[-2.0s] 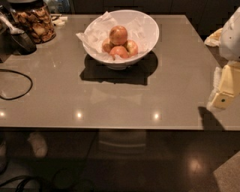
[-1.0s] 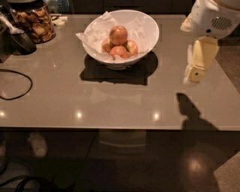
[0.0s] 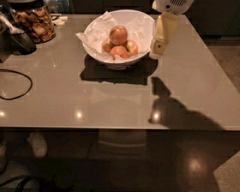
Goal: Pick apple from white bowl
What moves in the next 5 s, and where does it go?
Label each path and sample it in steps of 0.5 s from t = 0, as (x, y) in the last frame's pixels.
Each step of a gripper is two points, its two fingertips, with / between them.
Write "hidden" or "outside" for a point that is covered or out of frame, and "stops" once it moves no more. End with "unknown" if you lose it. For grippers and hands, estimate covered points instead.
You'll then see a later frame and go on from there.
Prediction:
robot gripper with yellow fingers: (155, 57)/(155, 8) (149, 53)/(152, 5) (139, 43)/(145, 1) (131, 37)/(139, 0) (124, 36)/(132, 0) (118, 35)/(127, 0) (117, 34)/(125, 0) (116, 37)/(125, 1) (117, 39)/(126, 4) (117, 42)/(127, 8) (117, 43)/(126, 10)

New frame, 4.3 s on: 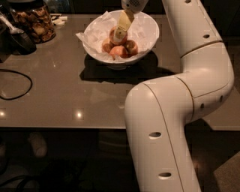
robot gripper with yellow fingers: (117, 41)/(127, 7) (117, 43)/(126, 9) (117, 45)/(126, 12) (117, 47)/(126, 14) (117, 48)/(126, 16) (117, 50)/(126, 17) (117, 51)/(125, 18) (115, 49)/(124, 19) (113, 46)/(122, 23) (112, 44)/(121, 27) (112, 43)/(120, 28)

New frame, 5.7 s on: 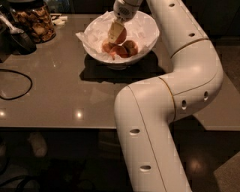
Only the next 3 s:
red apple: (117, 35) (116, 31) (115, 27) (113, 20) (110, 11) (111, 7) (112, 4)
robot gripper with yellow fingers: (111, 42)/(120, 29) (109, 37)/(118, 25) (107, 33)/(117, 21) (104, 27)/(114, 14) (102, 18)/(112, 6) (101, 14)/(113, 3) (101, 11)/(114, 0)

